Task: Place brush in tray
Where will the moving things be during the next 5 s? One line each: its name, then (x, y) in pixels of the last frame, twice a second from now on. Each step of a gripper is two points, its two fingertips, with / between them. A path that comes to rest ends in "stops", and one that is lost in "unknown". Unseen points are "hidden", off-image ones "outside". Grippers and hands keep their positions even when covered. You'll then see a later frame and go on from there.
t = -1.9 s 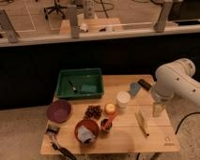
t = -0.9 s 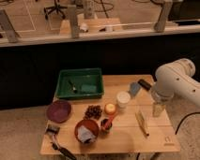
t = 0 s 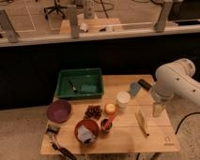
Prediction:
robot's right gripper: (154, 117)/(148, 94) (152, 116)/(144, 93) (134, 117)/(122, 94) (118, 122)/(100, 101) (118, 122)/(100, 101) (113, 121)/(92, 105) (104, 126)/(81, 119) (99, 126)/(75, 123) (96, 125)/(72, 123) (82, 121)/(58, 131) (76, 123)/(57, 143)

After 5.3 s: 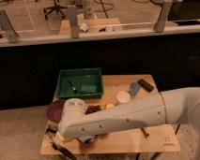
black-handled brush: (60, 144) (60, 144) (60, 144) (60, 144) (60, 144) (60, 144) (60, 144) (60, 143) (61, 141) (61, 138) (60, 135)
robot's right gripper: (76, 124)/(57, 144) (68, 130)/(52, 153) (63, 131)/(48, 156) (63, 133)/(50, 158) (63, 133)/(50, 157) (63, 133)/(50, 157) (62, 133)/(49, 157) (64, 134)/(51, 157) (62, 140)/(55, 152) (60, 143)/(57, 148) (58, 141)/(55, 145)

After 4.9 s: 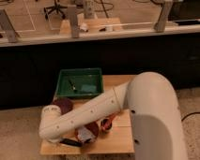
black-handled brush: (60, 136) (59, 131) (66, 122) (77, 110) (80, 105) (81, 102) (82, 96) (81, 91) (81, 88) (80, 85) (79, 85)
robot's right gripper: (59, 142)/(56, 146) (55, 137)/(53, 142) (62, 127)/(60, 131) (74, 113)/(72, 116) (77, 109)/(75, 112) (77, 106)/(75, 108) (78, 98)/(76, 99) (77, 93)/(75, 94) (77, 86)/(75, 87) (76, 85)/(73, 85) (75, 85)/(72, 84)

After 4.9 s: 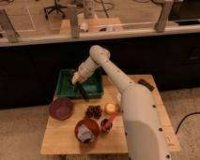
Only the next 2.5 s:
black-handled brush: (79, 85) (77, 86) (74, 87) (73, 87) stops
robot's right gripper: (75, 85)/(72, 85) (73, 85)/(70, 84) (70, 85)/(67, 85) (70, 85)/(67, 84) (72, 85)/(63, 82) (75, 86)/(59, 80)

